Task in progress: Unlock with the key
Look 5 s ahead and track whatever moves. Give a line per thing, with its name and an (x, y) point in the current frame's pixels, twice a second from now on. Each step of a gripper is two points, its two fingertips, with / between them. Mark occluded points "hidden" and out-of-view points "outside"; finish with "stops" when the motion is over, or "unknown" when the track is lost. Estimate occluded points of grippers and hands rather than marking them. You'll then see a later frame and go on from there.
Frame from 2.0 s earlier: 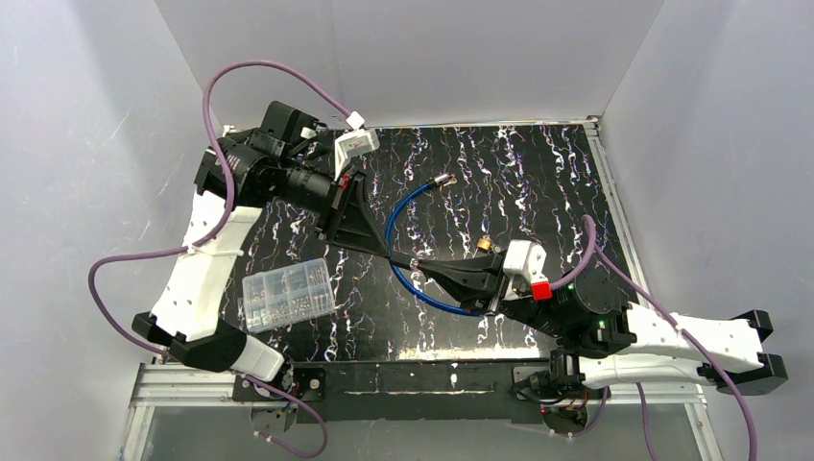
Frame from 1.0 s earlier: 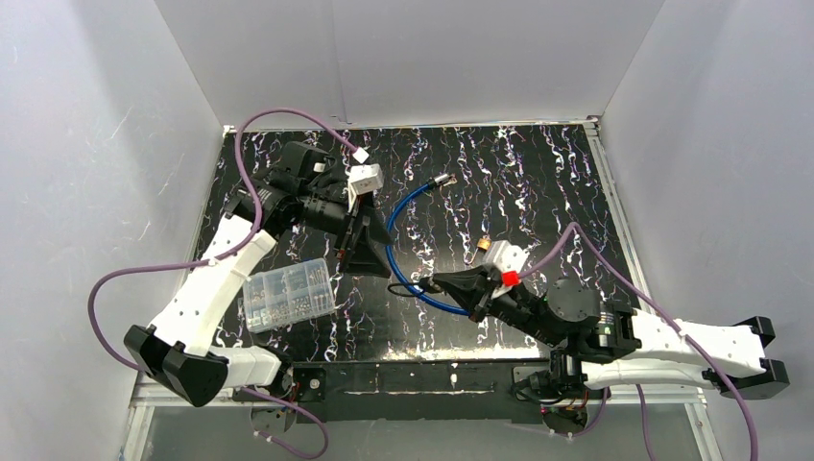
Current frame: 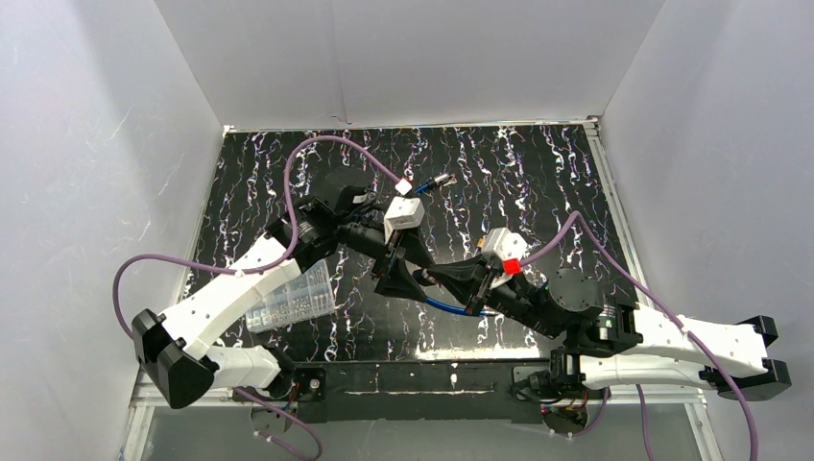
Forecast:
black cable padlock: (417, 278) (403, 277) (399, 275) (391, 267) (383, 266) (375, 270) (370, 273) stops
small silver keys: (429, 275) (431, 269) (434, 264) (430, 265) (424, 267) (415, 270) (411, 271) (411, 270) (409, 271) stops
left gripper: (434, 265)/(426, 301) (430, 272)/(425, 287) (431, 271)/(426, 283) (425, 266)/(420, 275) (417, 267)/(411, 276) (408, 272)/(402, 283) (404, 275)/(397, 287) stops
right gripper: (429, 267)/(429, 274) (431, 259)/(432, 266) (455, 246)/(441, 274) (449, 245)/(431, 278) (440, 247)/(424, 278) (429, 250)/(420, 275) (422, 255)/(418, 272) (420, 260)/(419, 269) (418, 263)/(417, 271) (415, 266)/(415, 273) (410, 271)/(410, 276)

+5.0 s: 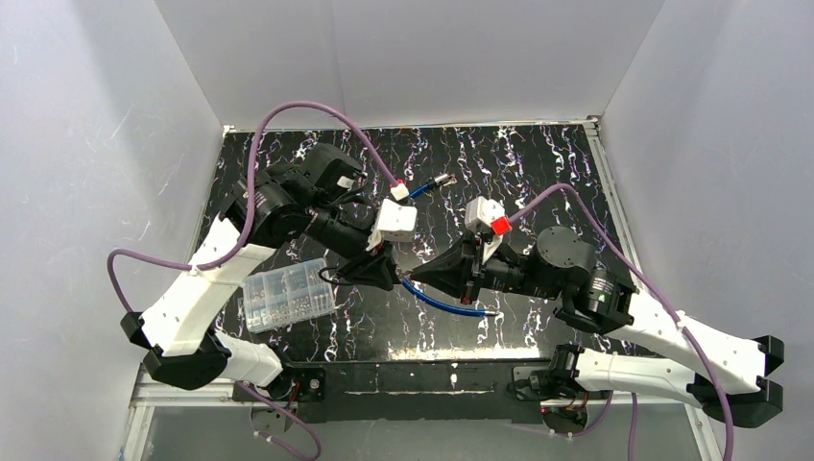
black cable padlock: (365, 275) (358, 279) (354, 281) hidden hidden (390, 208) (392, 206) (393, 212) stops
small silver keys: (404, 275) (397, 279) (393, 281) hidden hidden (417, 223) (421, 241) (427, 247) stops
left gripper: (399, 279)/(392, 289) (392, 283)/(385, 294) (393, 275)/(386, 285) (403, 248)/(399, 258) (407, 219)/(406, 233) (411, 194)/(412, 211) (415, 193)/(411, 209) (423, 213)/(419, 226) stops
right gripper: (410, 271)/(410, 276) (402, 276)/(402, 281) (399, 271)/(399, 276) (404, 251)/(404, 257) (412, 233)/(413, 238) (422, 220)/(421, 228) (436, 227)/(429, 246) (441, 214)/(436, 234) (430, 219)/(428, 231) (424, 221)/(424, 228) (434, 222)/(434, 229)

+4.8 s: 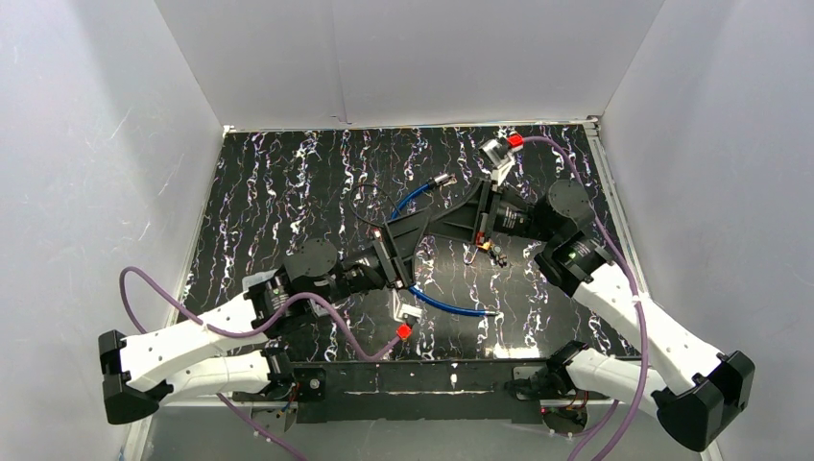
black cable padlock: (390, 216) (396, 215) (402, 213) (407, 210) (408, 207) (409, 208) (416, 209) (424, 211) (434, 278) (445, 360) (449, 362)
small silver keys: (426, 246) (424, 247) (426, 249) (429, 252) (429, 250) (430, 249) (438, 248) (448, 249) (452, 287) (452, 330) (459, 331)
left gripper: (430, 211)/(425, 224) (419, 212)/(416, 225) (424, 209)/(421, 222) (431, 203)/(427, 219) (430, 198)/(427, 213) (435, 194)/(430, 214) (418, 194)/(410, 224) (390, 194)/(381, 237) (376, 199)/(370, 266) (378, 211)/(374, 295) (431, 298)/(418, 323)
right gripper: (427, 223)/(427, 230) (443, 221)/(444, 226) (438, 226)/(438, 232) (427, 233)/(427, 240) (426, 229)/(427, 236) (429, 230)/(431, 236) (436, 229)/(438, 235) (442, 227)/(445, 234) (439, 242)/(441, 249) (434, 260)/(435, 265) (463, 260)/(466, 266)

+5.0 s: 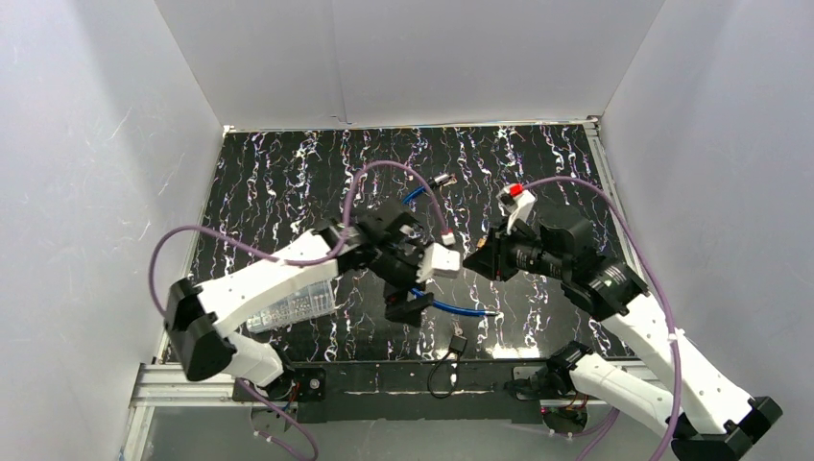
black cable padlock: (449, 362) (449, 362) (448, 363) (447, 364) (446, 364) (437, 355) (433, 294) (417, 283) stops
small silver keys: (459, 331) (459, 331) hidden hidden hidden hidden hidden (443, 292) (442, 289) (438, 286) (436, 284)
left gripper: (431, 298)/(418, 323) (453, 330)/(444, 348) (462, 335)/(448, 353) (470, 341)/(452, 358) (476, 345)/(454, 362) (467, 347)/(454, 357) (463, 285)/(457, 296) (443, 281)/(438, 291) (437, 279)/(433, 289) (434, 275)/(430, 286) (432, 273)/(428, 284)
right gripper: (463, 260)/(466, 266) (491, 292)/(496, 299) (496, 293)/(501, 301) (501, 294)/(507, 302) (505, 292)/(511, 301) (508, 289)/(515, 298) (491, 274)/(496, 285) (460, 245)/(462, 252) (448, 248)/(439, 267) (438, 263)/(431, 279) (431, 265)/(427, 277)

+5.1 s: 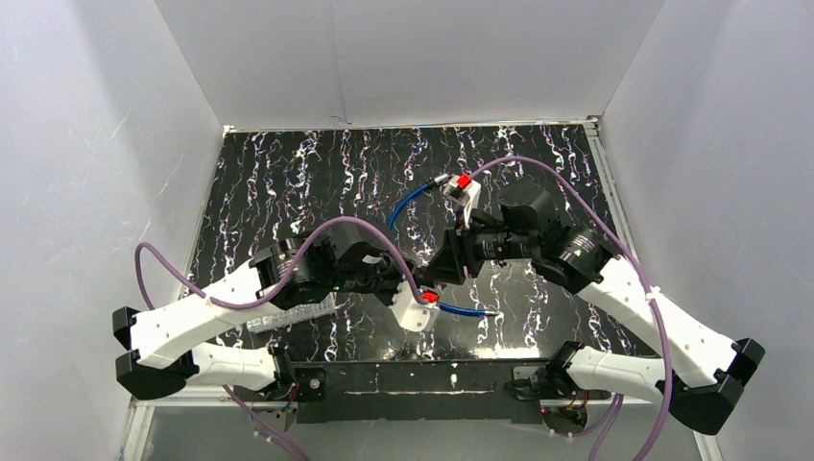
black cable padlock: (416, 278) (416, 276) (415, 268) (416, 265) (415, 262) (417, 259) (421, 253) (413, 240) (410, 238) (413, 241) (415, 243)
small silver keys: (435, 284) (433, 281) (429, 266) (425, 270) (425, 266) (428, 265) (430, 266) (424, 264) (423, 262) (425, 266) (426, 268)
left gripper: (431, 273)/(427, 284) (429, 270)/(426, 282) (425, 258)/(426, 271) (424, 256)/(424, 269) (423, 255)/(423, 267) (426, 250)/(425, 266) (419, 223)/(410, 243) (418, 256)/(413, 268) (419, 250)/(417, 264) stops

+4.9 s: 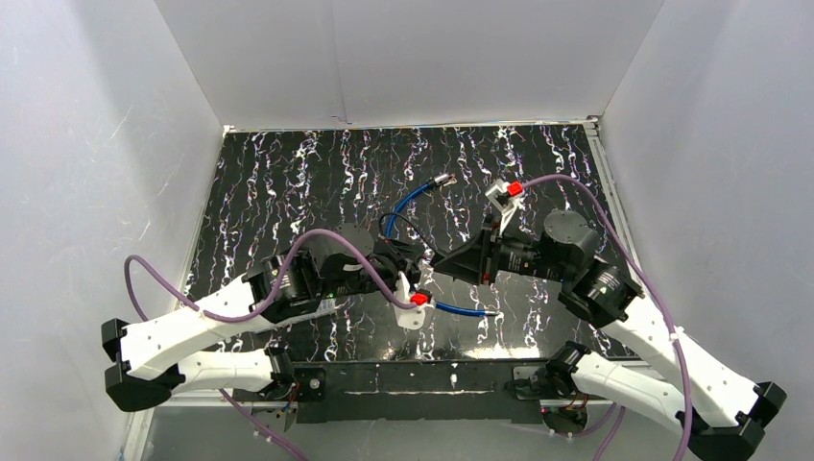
black cable padlock: (415, 243) (420, 242) (425, 235) (431, 225) (426, 231) (420, 249) (424, 257) (424, 267) stops
small silver keys: (426, 269) (428, 265) (436, 255) (443, 246) (441, 256) (440, 269) (448, 279) (456, 296) stops
left gripper: (424, 253)/(421, 269) (427, 249)/(420, 270) (410, 245)/(394, 296) (393, 235)/(372, 316) (382, 179)/(389, 255) (368, 159)/(355, 210) (332, 160)/(320, 208) (311, 182)/(304, 227) (306, 188)/(305, 232) (308, 196)/(308, 237) (311, 209)/(311, 246)
right gripper: (434, 262)/(435, 269) (439, 262)/(440, 268) (442, 249)/(444, 256) (445, 237)/(446, 243) (438, 242)/(440, 250) (437, 255)/(440, 263) (445, 258)/(448, 271) (460, 248)/(471, 261) (499, 214)/(514, 224) (537, 224)/(569, 249) (551, 230)/(593, 262)

